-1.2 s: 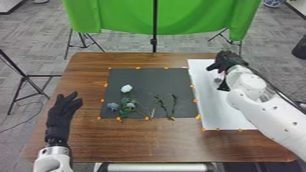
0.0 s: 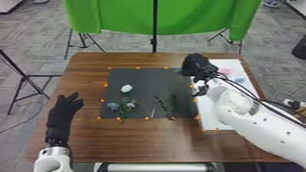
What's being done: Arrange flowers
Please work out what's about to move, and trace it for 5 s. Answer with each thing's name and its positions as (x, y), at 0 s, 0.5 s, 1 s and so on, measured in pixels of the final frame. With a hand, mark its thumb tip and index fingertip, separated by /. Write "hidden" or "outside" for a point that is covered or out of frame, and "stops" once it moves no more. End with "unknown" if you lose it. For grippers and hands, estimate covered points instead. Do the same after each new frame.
gray-blue flower head: (180, 71) (154, 89) (150, 94) (150, 99) (151, 102) stops
light blue flower head: (240, 80) (240, 80) (240, 80) (240, 80) (240, 80) (240, 80) (239, 81) (238, 81) (196, 74) (167, 89) (167, 91)
right hand: (182, 73)/(184, 69) (157, 91)/(157, 86) (151, 97)/(153, 92) (150, 100)/(153, 95) (152, 96)/(155, 90) (168, 87)/(171, 81) (204, 87)/(205, 81) (240, 86)/(239, 82) (197, 75)/(198, 72) (169, 91)/(168, 86) (187, 87)/(188, 83)

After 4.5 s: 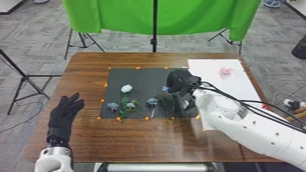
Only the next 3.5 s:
pink flower head: (226, 72) (226, 72) (226, 72) (226, 72) hidden hidden (184, 102) (184, 102)
right hand: (169, 91)/(168, 86) (187, 87)/(188, 83) (205, 83)/(208, 79) (216, 81)/(221, 78) (201, 87)/(204, 83) (186, 97)/(189, 92) (177, 102)/(183, 96) (176, 96)/(183, 88)

